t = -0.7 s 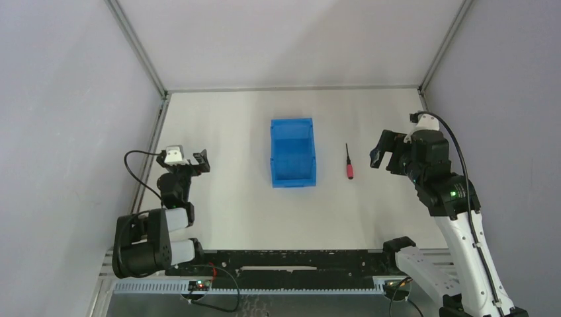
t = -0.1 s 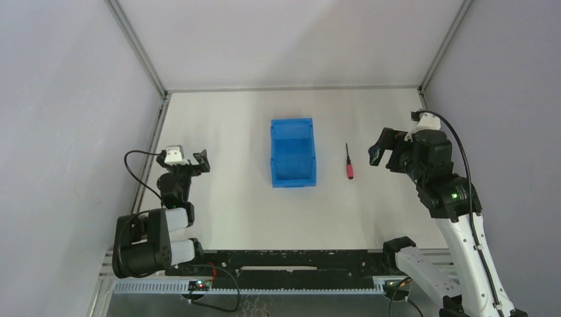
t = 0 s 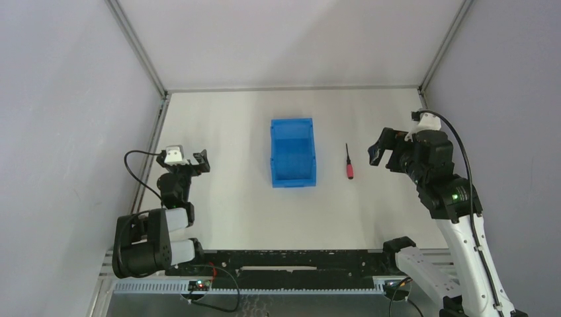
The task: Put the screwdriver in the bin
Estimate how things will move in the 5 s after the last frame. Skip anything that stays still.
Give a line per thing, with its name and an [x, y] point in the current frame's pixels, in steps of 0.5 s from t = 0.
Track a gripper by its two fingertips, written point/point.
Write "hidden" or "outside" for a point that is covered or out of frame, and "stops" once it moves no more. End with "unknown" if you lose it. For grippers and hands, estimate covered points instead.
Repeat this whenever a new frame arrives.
red-handled screwdriver: [349, 162] [349, 162] [349, 162] [349, 162] [349, 162] [349, 162] [349, 162] [349, 162] [347, 149] [336, 129] [312, 124]
right gripper: [373, 164]/[404, 167] [364, 151]/[394, 154] [355, 139]/[383, 141] [346, 131]/[373, 132] [344, 150]/[366, 151] [342, 164]/[360, 165] [344, 166]/[357, 166] [346, 167]/[354, 167] [344, 155]/[352, 155] [333, 136]/[341, 137] [308, 132]/[316, 134]

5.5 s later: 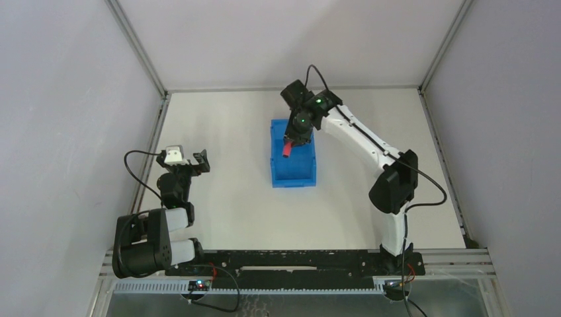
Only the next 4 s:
red-handled screwdriver: [290, 137] [289, 149] [290, 155] [291, 158] [293, 161] stops
right gripper: [285, 143]/[293, 145] [283, 153]/[291, 156] [284, 159]/[292, 162] [285, 163]/[292, 165] [286, 165]/[295, 168] [282, 163]/[299, 168] [281, 146]/[300, 151] [299, 130]/[323, 136] [345, 128]/[372, 135]

